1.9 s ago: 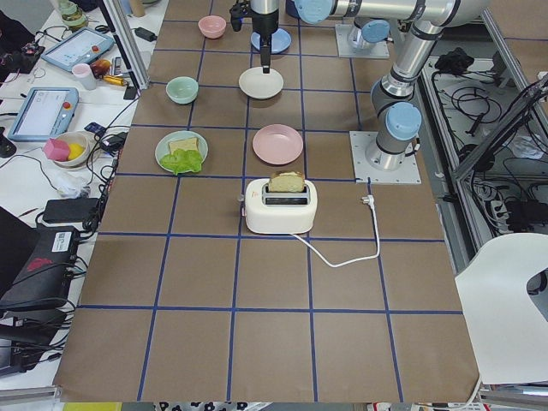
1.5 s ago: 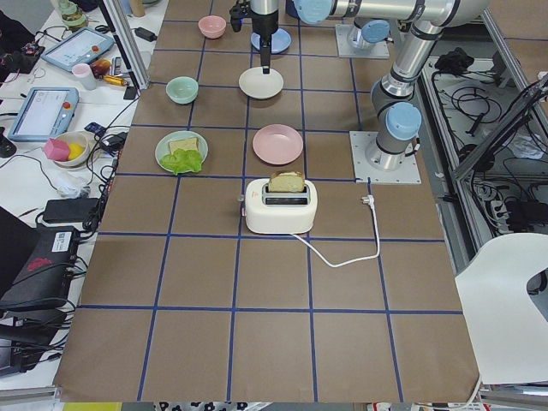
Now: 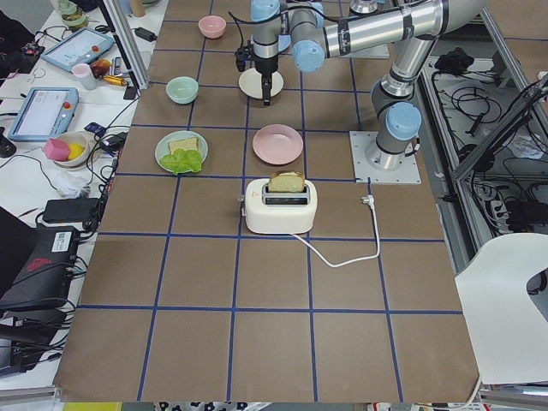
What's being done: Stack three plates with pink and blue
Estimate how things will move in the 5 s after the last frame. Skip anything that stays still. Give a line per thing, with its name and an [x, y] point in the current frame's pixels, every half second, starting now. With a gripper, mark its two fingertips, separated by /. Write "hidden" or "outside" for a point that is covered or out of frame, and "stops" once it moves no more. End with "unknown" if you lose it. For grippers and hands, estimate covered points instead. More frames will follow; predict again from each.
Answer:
pink plate: [277, 144] [277, 144] [277, 144] [277, 144] [277, 144] [277, 144] [277, 144] [276, 143] [274, 142] [267, 134] [260, 121]
blue plate: [271, 39] [271, 39] [271, 39] [270, 39] [268, 34] [266, 28] [264, 23] [263, 20] [262, 17] [260, 14] [259, 12]
robot's left gripper: [267, 105]/[268, 88] [273, 116]/[272, 100] [279, 119]/[275, 104] [280, 127]/[276, 113] [278, 126]/[276, 114] [277, 127]/[276, 117] [275, 128]/[275, 121] [275, 128]/[275, 124] [275, 126]/[275, 126] [271, 122]/[271, 121] [262, 104]/[262, 103]
robot's right gripper: [272, 15]/[273, 6] [276, 28]/[277, 21] [274, 33]/[276, 26] [274, 35]/[275, 30] [274, 31]/[274, 31] [271, 23]/[271, 22] [267, 13]/[267, 13] [265, 10]/[265, 9] [264, 7]/[264, 7] [261, 3]/[262, 3] [260, 1]/[260, 1]

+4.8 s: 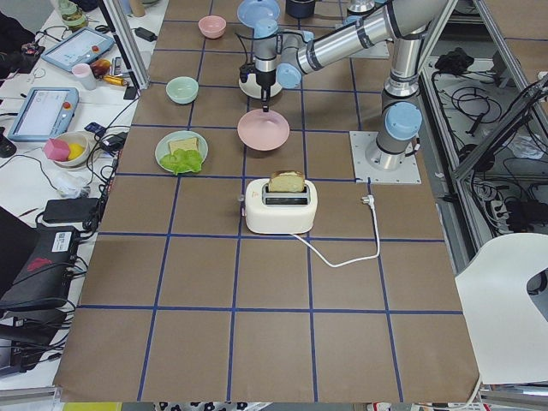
pink plate: [263, 129] [256, 110] [250, 91] [248, 83] [249, 80] [250, 78] [254, 78] [257, 78] stops
robot's left gripper: [266, 113]/[266, 112] [256, 92]/[256, 91] [249, 75]/[249, 74] [246, 66]/[246, 66] [248, 67]/[248, 66] [249, 65]/[248, 64] [250, 64]/[250, 64] [252, 65]/[252, 65] stops

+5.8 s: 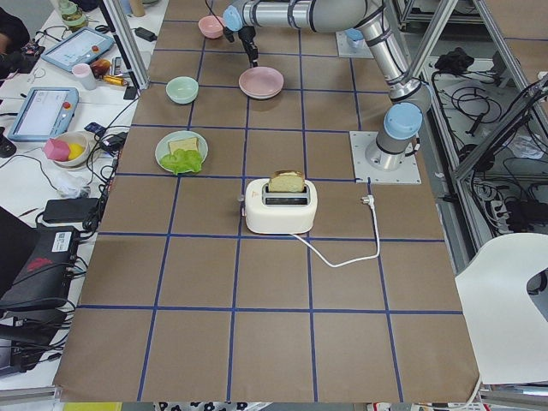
blue plate: hidden hidden [253, 9] [251, 15] [250, 26] [251, 40] [252, 55] [254, 65] [257, 72] [260, 78] [261, 80]
robot's left gripper: [255, 67]/[253, 64] [252, 58]/[246, 50] [241, 49]/[238, 38] [229, 48]/[230, 35] [226, 66]/[232, 52] [238, 70]/[247, 56] [248, 71]/[256, 55] [252, 75]/[257, 57] stops
robot's right gripper: outside outside outside outside [251, 8]/[251, 8] [252, 22]/[252, 22] [255, 41]/[255, 41] [258, 52]/[258, 51] [263, 58]/[263, 57] [263, 62]/[264, 60] [251, 52]/[253, 43]

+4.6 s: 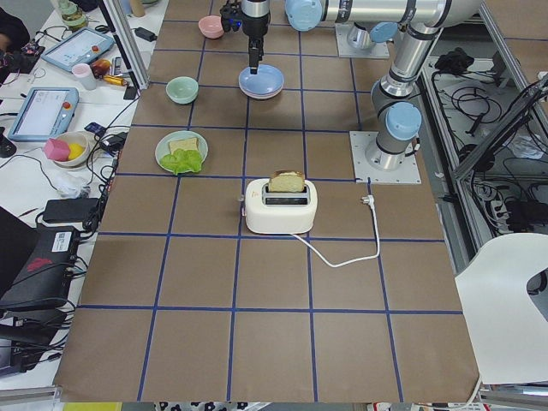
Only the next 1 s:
robot's right gripper: [261, 61]/[262, 58] [245, 44]/[247, 34] [234, 6]/outside

